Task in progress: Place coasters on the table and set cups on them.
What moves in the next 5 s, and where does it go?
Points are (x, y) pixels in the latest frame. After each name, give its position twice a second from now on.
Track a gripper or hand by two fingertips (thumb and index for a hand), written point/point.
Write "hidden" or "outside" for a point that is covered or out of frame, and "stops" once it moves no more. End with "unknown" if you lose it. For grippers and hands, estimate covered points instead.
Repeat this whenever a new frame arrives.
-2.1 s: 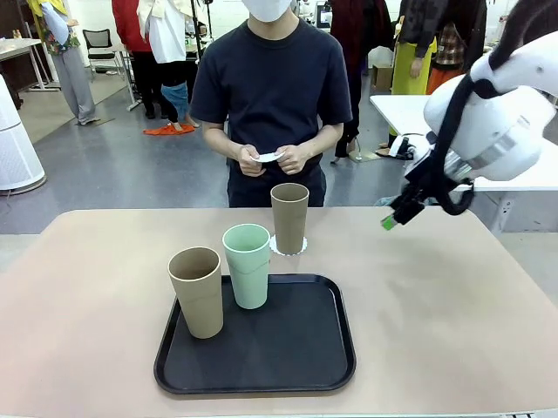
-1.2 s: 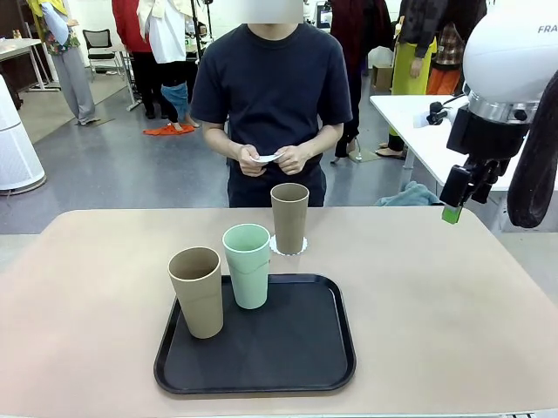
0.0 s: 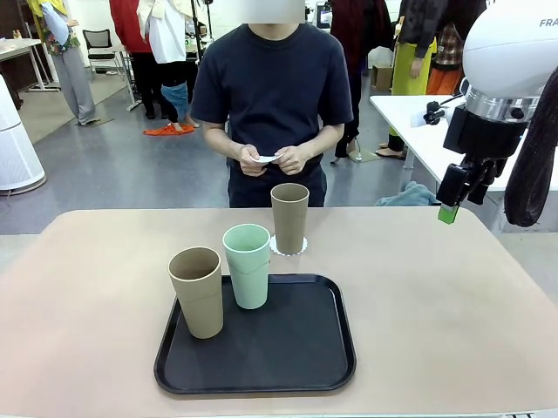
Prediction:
white paper coaster: (267, 159) (266, 161) (266, 163) (265, 163) (266, 164) (266, 164) (270, 164) (339, 174) (434, 237) (433, 242) (432, 245)
hand on the right: (275, 154)/(273, 162) (276, 156)/(272, 165) (278, 159)/(272, 167) (278, 160)/(271, 168) (278, 161)/(271, 168) (279, 161)/(272, 168) (284, 160)/(276, 167) (350, 171)/(344, 178) (430, 226)/(436, 221) (351, 190)/(348, 197) (282, 165)/(276, 176)
robot's right gripper: (474, 203)/(446, 220) (474, 203)/(446, 220) (496, 224)/(469, 217) (547, 245)/(556, 219) outside outside stops

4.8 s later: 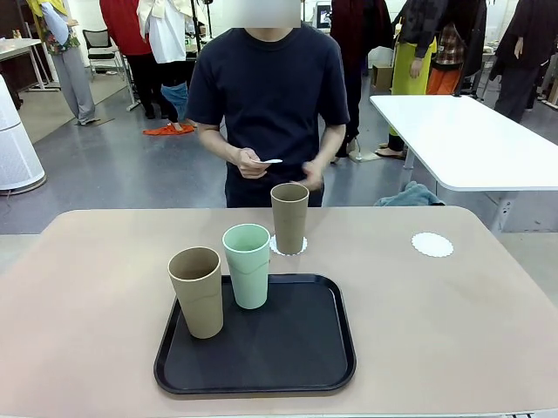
white paper coaster: (269, 161) (249, 166) (243, 167) (255, 165) (266, 163) (272, 160) stops
hand on the left: (260, 160)/(269, 165) (242, 165)/(249, 170) (235, 167)/(242, 172) (249, 165)/(253, 170) (262, 162)/(262, 168) (266, 159)/(266, 165) stops
hand on the right: (304, 168)/(296, 183) (258, 162)/(255, 169) (252, 164)/(250, 171) (262, 162)/(262, 169) (272, 161)/(272, 167) (279, 158)/(278, 164) stops
robot's right gripper: outside outside outside (501, 180)/(483, 165) (427, 233)/(409, 257) (428, 232)/(411, 255) (414, 225)/(401, 250) (337, 218)/(333, 239) (330, 229)/(338, 248) (327, 228)/(337, 249) (322, 261)/(341, 295)

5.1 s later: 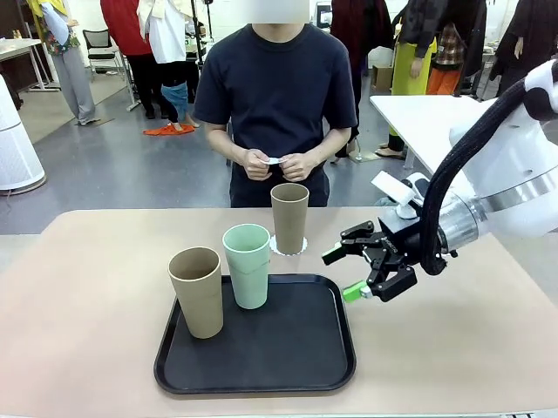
robot's right gripper: (325, 261)/(343, 294) (332, 243)/(334, 271) (324, 246)/(325, 274) (321, 249)/(318, 274) (306, 262)/(300, 286) (290, 268)/(284, 292) (276, 263)/(267, 287) (276, 263)/(268, 286) (276, 263)/(268, 287) (274, 260)/(266, 284) (270, 266)/(262, 289)

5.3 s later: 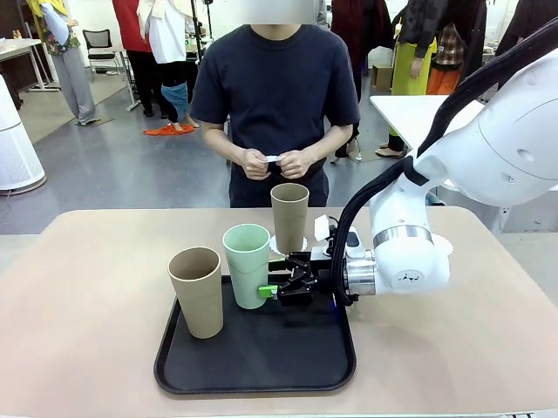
mint green cup: (248, 265) (248, 265) (248, 265) (247, 265) (245, 265) (242, 266) (251, 250) (275, 209) (302, 175) (337, 157) (354, 149)
robot's right gripper: (267, 267)/(259, 291) (263, 268)/(255, 292) (257, 268)/(249, 292) (252, 268)/(245, 292) (244, 271)/(236, 295) (231, 280)/(229, 286) (232, 278)/(231, 282) (263, 227)/(255, 247) (302, 184)/(292, 201) (339, 165)/(330, 183) (343, 164)/(335, 183)

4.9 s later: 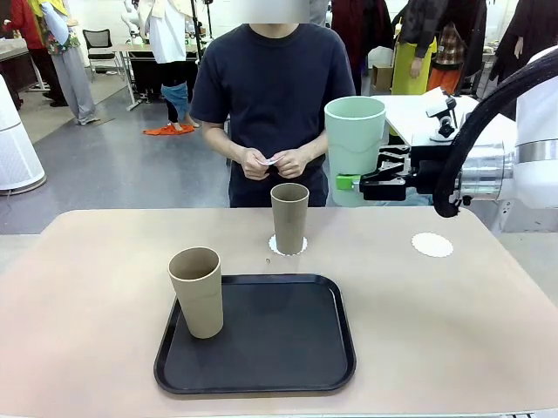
mint green cup: (355, 149) (352, 151) (363, 144) (415, 135) (472, 129) (487, 127) (487, 127) (481, 156) (471, 185) (467, 188) (464, 191)
robot's right gripper: (345, 163)/(337, 181) (343, 165)/(334, 183) (346, 163)/(337, 182) (412, 141)/(411, 151) (456, 149)/(461, 153) (466, 144)/(472, 149) (465, 146)/(471, 150) (458, 169)/(471, 175) (449, 197)/(461, 208) (445, 196)/(451, 210) (445, 197)/(451, 210)

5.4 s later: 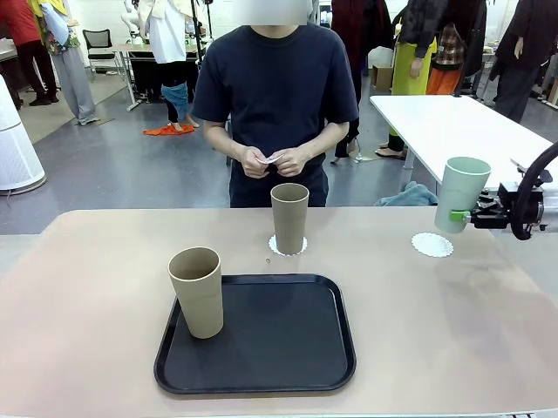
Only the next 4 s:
mint green cup: (461, 193) (455, 202) (448, 211) (443, 218) stops
robot's right gripper: (442, 203)/(449, 217) (434, 219)/(442, 235) (432, 221)/(439, 238) (425, 224)/(432, 241) (425, 222)/(432, 239) (426, 216)/(432, 232) (425, 217)/(431, 232) (427, 219)/(432, 234) (427, 221)/(433, 235)

